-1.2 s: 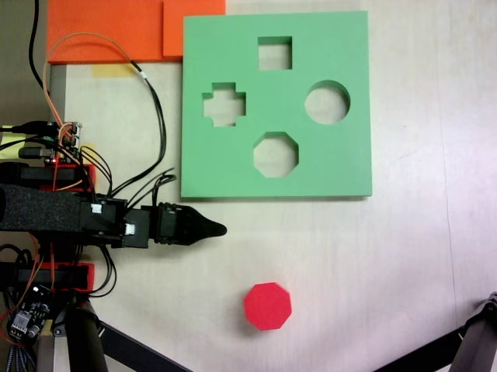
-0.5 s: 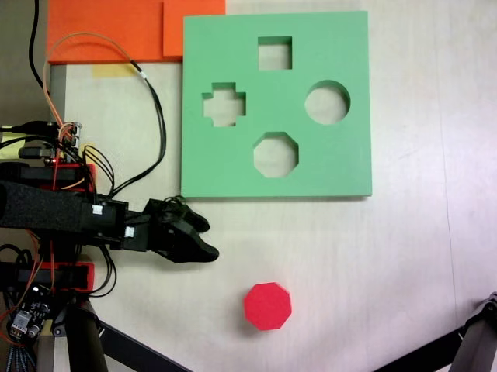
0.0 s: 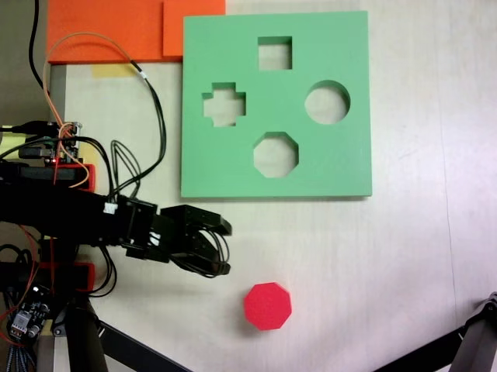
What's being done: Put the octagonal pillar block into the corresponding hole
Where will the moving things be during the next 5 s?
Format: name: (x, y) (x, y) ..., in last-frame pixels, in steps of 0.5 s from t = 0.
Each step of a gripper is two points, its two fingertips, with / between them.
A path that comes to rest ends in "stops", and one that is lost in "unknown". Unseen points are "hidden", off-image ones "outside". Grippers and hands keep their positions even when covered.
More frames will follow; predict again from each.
red octagonal block: (267, 306) (267, 306) (267, 306) (269, 305) (270, 304) (266, 299) (274, 229) (275, 178) (274, 153) stops
gripper: (229, 266)/(230, 243) (241, 325)/(243, 271) (256, 340)/(255, 288) (265, 342)/(262, 291) (272, 334)/(265, 290) (264, 333)/(260, 289) (262, 269)/(261, 225) (267, 182)/(266, 139) (266, 175)/(264, 134) (266, 173)/(266, 132) (267, 169)/(267, 128)

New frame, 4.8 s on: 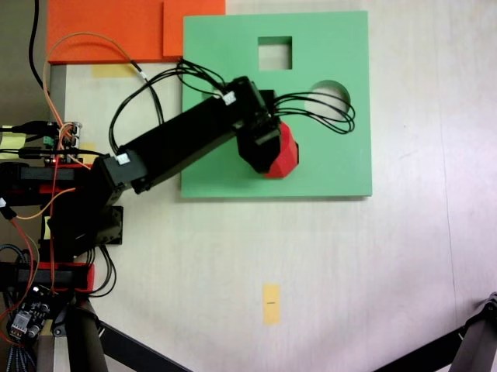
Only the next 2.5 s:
gripper: (267, 172)/(267, 132) (267, 169)/(267, 129) (266, 177)/(268, 130) (263, 164)/(236, 119) (268, 161)/(238, 163) (230, 212)/(211, 213)

